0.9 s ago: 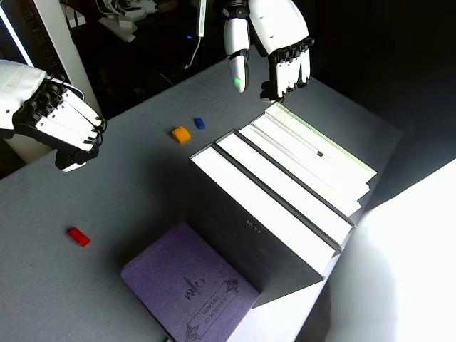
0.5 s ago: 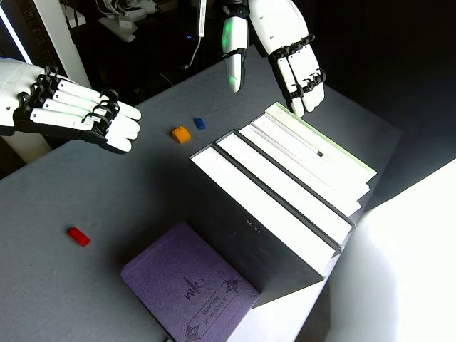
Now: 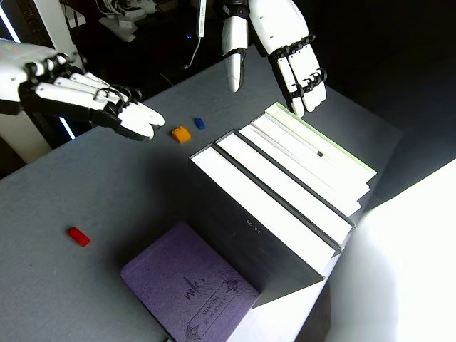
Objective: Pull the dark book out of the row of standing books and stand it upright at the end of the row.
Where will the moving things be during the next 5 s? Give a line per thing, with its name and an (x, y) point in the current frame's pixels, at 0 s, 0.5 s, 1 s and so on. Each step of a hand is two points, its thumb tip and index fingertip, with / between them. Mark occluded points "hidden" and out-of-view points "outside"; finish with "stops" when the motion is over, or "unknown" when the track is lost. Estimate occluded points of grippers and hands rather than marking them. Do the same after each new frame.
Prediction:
black hardcover book: (271, 208) (271, 208) (271, 208) (271, 208) (263, 199) (242, 176) (229, 169) (227, 185) (226, 196) (225, 198) (224, 201)
left robot hand: (101, 93)/(162, 122) (137, 61)/(199, 95) (160, 84)/(231, 128) (175, 100)/(247, 148) (164, 97)/(234, 138) (137, 82)/(206, 115) (117, 82)/(183, 109) (106, 104)/(166, 131) (97, 117)/(148, 148) (88, 117)/(131, 157) (80, 116)/(114, 166)

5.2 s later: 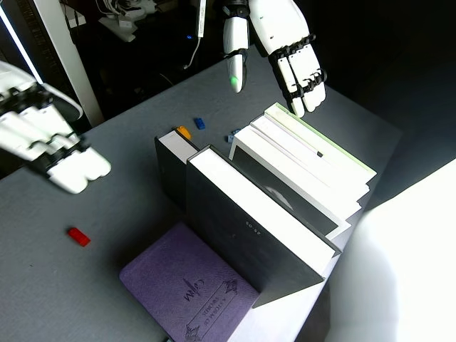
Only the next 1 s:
left robot hand: (77, 116)/(108, 170) (74, 106)/(106, 164) (76, 105)/(84, 165)
right robot hand: (237, 91)/(300, 115) (237, 90)/(294, 114) (242, 90)/(273, 105)

